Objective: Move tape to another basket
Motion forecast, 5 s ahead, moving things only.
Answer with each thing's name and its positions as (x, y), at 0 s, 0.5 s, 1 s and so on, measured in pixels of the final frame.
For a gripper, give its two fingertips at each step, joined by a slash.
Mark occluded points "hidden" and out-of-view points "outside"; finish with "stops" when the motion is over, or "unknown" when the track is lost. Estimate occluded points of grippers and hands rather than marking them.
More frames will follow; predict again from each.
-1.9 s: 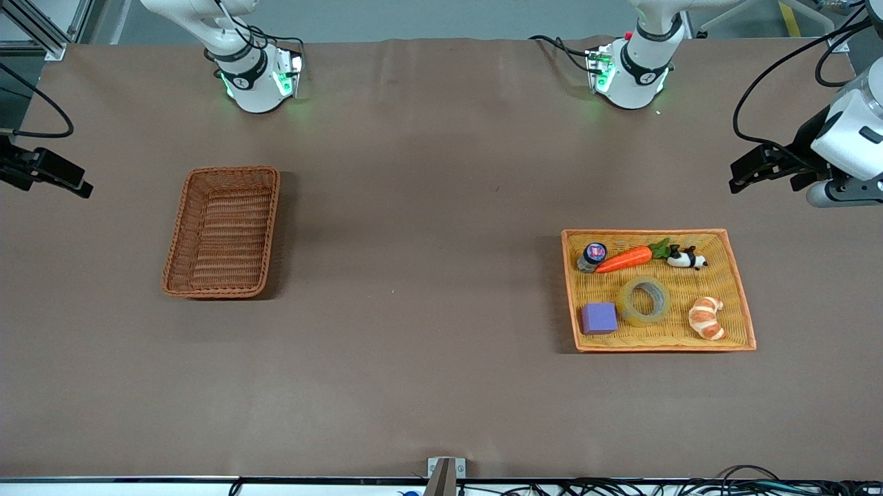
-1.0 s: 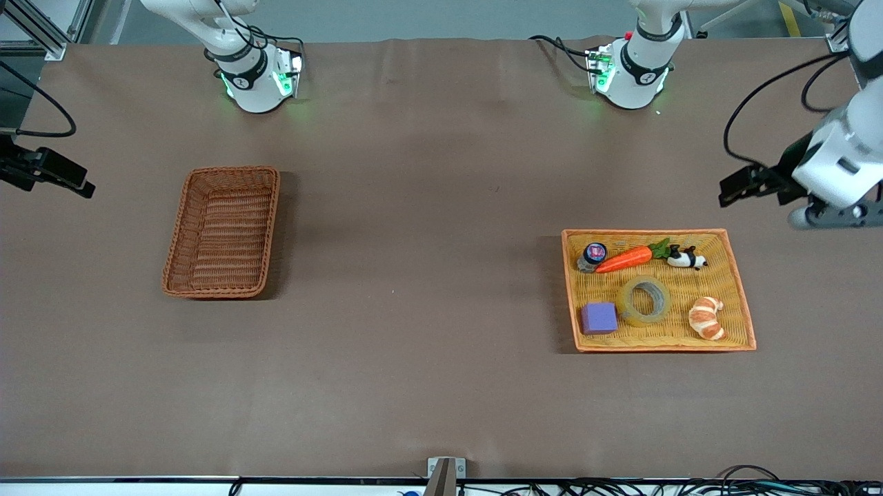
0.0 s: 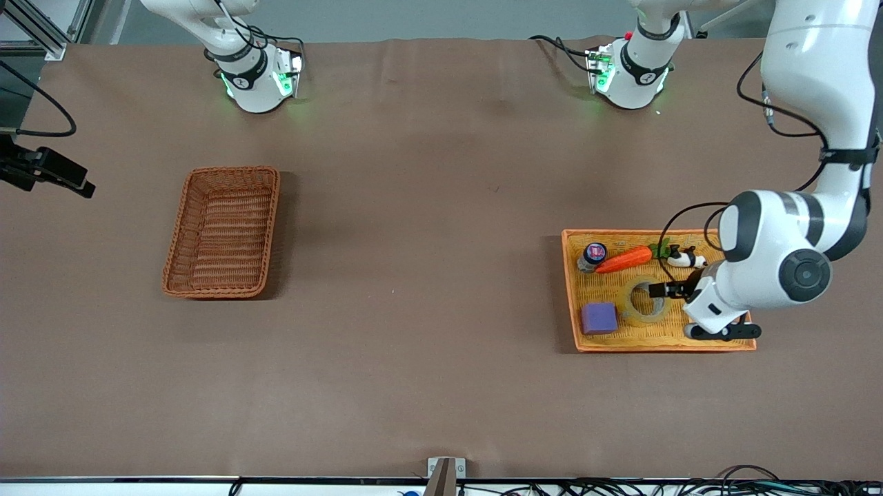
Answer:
yellow tape roll: (643, 300) (643, 300) (643, 300) (645, 301) (648, 302) (564, 264) (494, 239) (449, 240) (404, 241) (391, 245) (390, 249)
robot's left gripper: (653, 292)/(693, 291) (638, 296)/(674, 295) (640, 300)/(675, 297) (654, 299)/(664, 299) (675, 300)/(685, 299) (618, 256)/(629, 258) (480, 241)/(490, 244) (420, 247)/(428, 249) (402, 239)/(410, 240) (393, 244)/(414, 247) (456, 248)/(494, 249)
robot's right gripper: (34, 186)/(90, 192) (34, 186)/(90, 192) (35, 185)/(91, 191) (35, 185)/(91, 191) (35, 185)/(90, 192) (35, 186)/(90, 192) (33, 186)/(88, 192) (27, 187)/(83, 195) (32, 192)/(87, 198) (30, 192)/(85, 199) (109, 218)/(159, 219)

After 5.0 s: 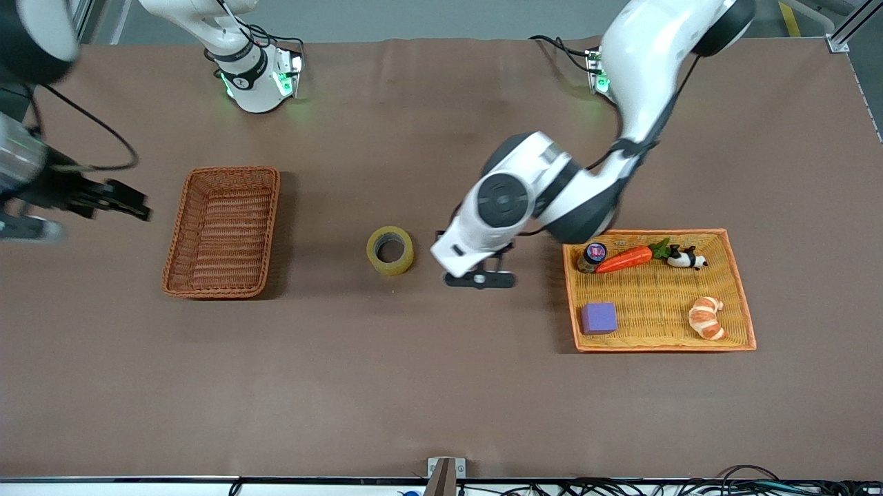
yellow tape roll: (390, 249) (390, 249) (390, 249) (390, 249) (390, 249) (384, 253) (297, 249) (215, 232) (207, 228) (212, 229) (225, 230)
robot's left gripper: (451, 247)/(487, 248) (569, 261)/(619, 262) (656, 245)/(709, 243) (703, 217)/(761, 218) (723, 200)/(777, 200) (711, 214)/(763, 214) (704, 221)/(756, 222) (702, 222)/(755, 221) (706, 215)/(759, 215) (713, 197)/(768, 197) (714, 198)/(769, 199)
robot's right gripper: (98, 215)/(149, 216) (240, 247)/(281, 248) (340, 244)/(377, 247) (349, 248)/(383, 252) (355, 247)/(383, 251) (367, 249)/(374, 251) (289, 252)/(298, 254) (174, 227)/(182, 227) (189, 227)/(197, 227) (192, 229)/(200, 229) (198, 229)/(214, 229)

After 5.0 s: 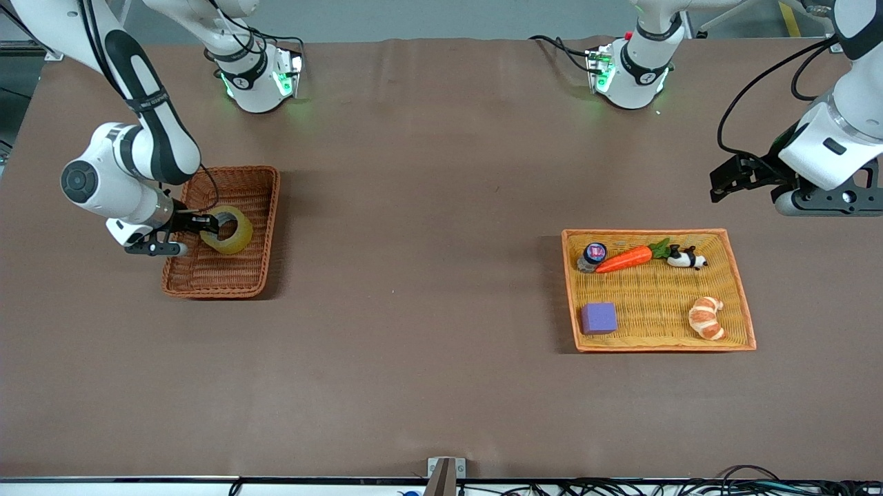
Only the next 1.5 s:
robot's right gripper: (197, 229)/(215, 230) (155, 251)/(193, 250) (86, 231)/(133, 229) (10, 194)/(69, 191)

